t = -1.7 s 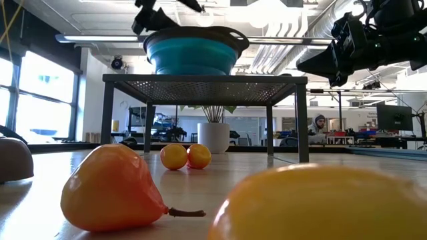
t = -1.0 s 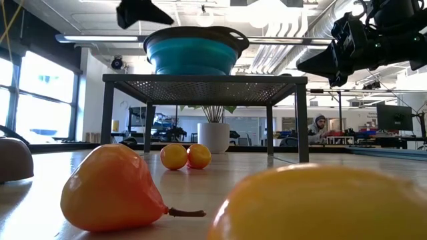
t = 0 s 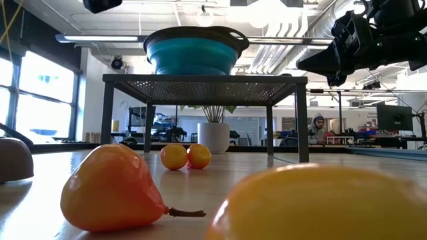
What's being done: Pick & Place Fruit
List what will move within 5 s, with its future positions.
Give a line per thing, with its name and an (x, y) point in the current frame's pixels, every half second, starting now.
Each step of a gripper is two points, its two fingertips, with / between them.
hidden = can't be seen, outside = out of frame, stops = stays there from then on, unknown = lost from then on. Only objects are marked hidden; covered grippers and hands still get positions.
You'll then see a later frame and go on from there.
robot's left gripper: outside outside outside (64, 35)/outside (63, 29)/outside (82, 36)/outside (70, 1)/outside (7, 45)/outside (17, 66)/outside (32, 42)/outside (37, 36)/outside

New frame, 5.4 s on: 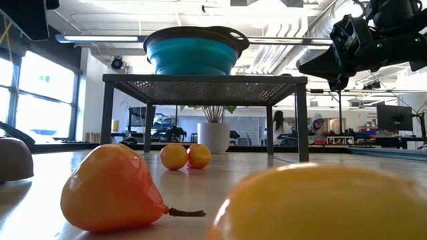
robot's left gripper: (43, 38)/outside (47, 31)/outside (61, 54)/outside (47, 79)/(26, 55) (16, 112)/outside (9, 118)/outside (7, 131)/outside (8, 147)/outside (13, 173)/outside (14, 181)/outside (13, 183)/outside

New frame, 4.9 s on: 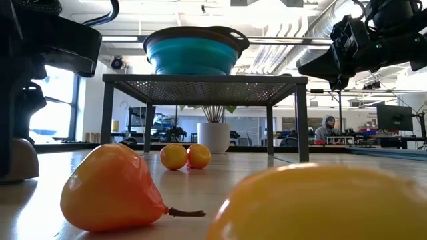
brown kiwi half: (14, 160) (15, 160) (28, 92) (145, 6) hidden hidden hidden hidden hidden hidden hidden
robot's left gripper: (13, 183)/outside (11, 184)/outside (52, 116)/(37, 101) (154, 22)/outside outside (197, 33)/(206, 25) (195, 40)/(207, 34) (190, 49)/(203, 44) (189, 49)/(204, 42) (198, 30)/(208, 24) (201, 29)/(205, 26)

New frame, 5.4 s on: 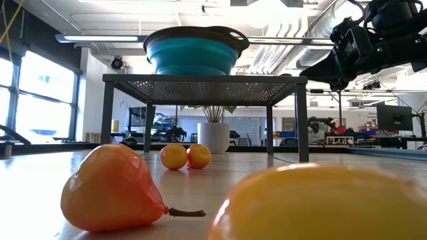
robot's left gripper: (210, 0)/outside (198, 14)/(198, 14) outside outside outside stops
robot's right gripper: (299, 75)/(299, 75) (299, 75)/(299, 75) (301, 71)/(301, 71) (299, 39)/(299, 39) (268, 12)/(268, 12) outside outside outside outside/(108, 55) (67, 143)/(107, 155) (86, 215)/(117, 195)

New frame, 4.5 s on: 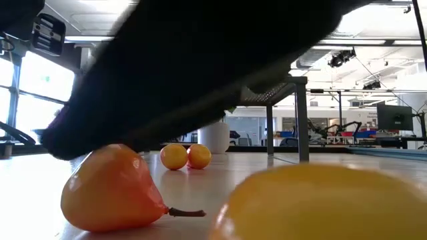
robot's left gripper: outside outside outside outside (34, 2)/(34, 2) (33, 10)/(33, 10) (33, 11)/(33, 11) (35, 9)/(34, 9) (35, 9)/(35, 9) (39, 11)/(39, 11) (40, 6)/(40, 6)
robot's right gripper: (67, 143)/(107, 155) (86, 215)/(117, 195) (85, 208)/(107, 197) (65, 73)/(87, 103) outside outside (207, 33)/(212, 37) (207, 49)/(212, 53) (206, 40)/(214, 47) outside outside

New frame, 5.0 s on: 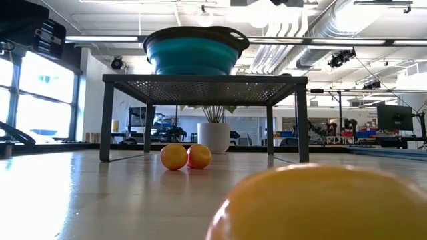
robot's left gripper: (40, 6)/(40, 6) (40, 8)/(40, 7) (40, 12)/(40, 12) (40, 13)/(40, 13) (39, 13)/(39, 13) (39, 13)/(39, 13) (40, 15)/(40, 15) (41, 20)/(41, 20) (40, 32)/(40, 32) (38, 51)/(38, 51) (38, 57)/(38, 56)
robot's right gripper: outside (250, 16)/(250, 17) (246, 31)/(246, 31) (244, 14)/(244, 14) (233, 2)/(233, 2) outside outside outside (233, 22)/(344, 83) (68, 121)/outside outside

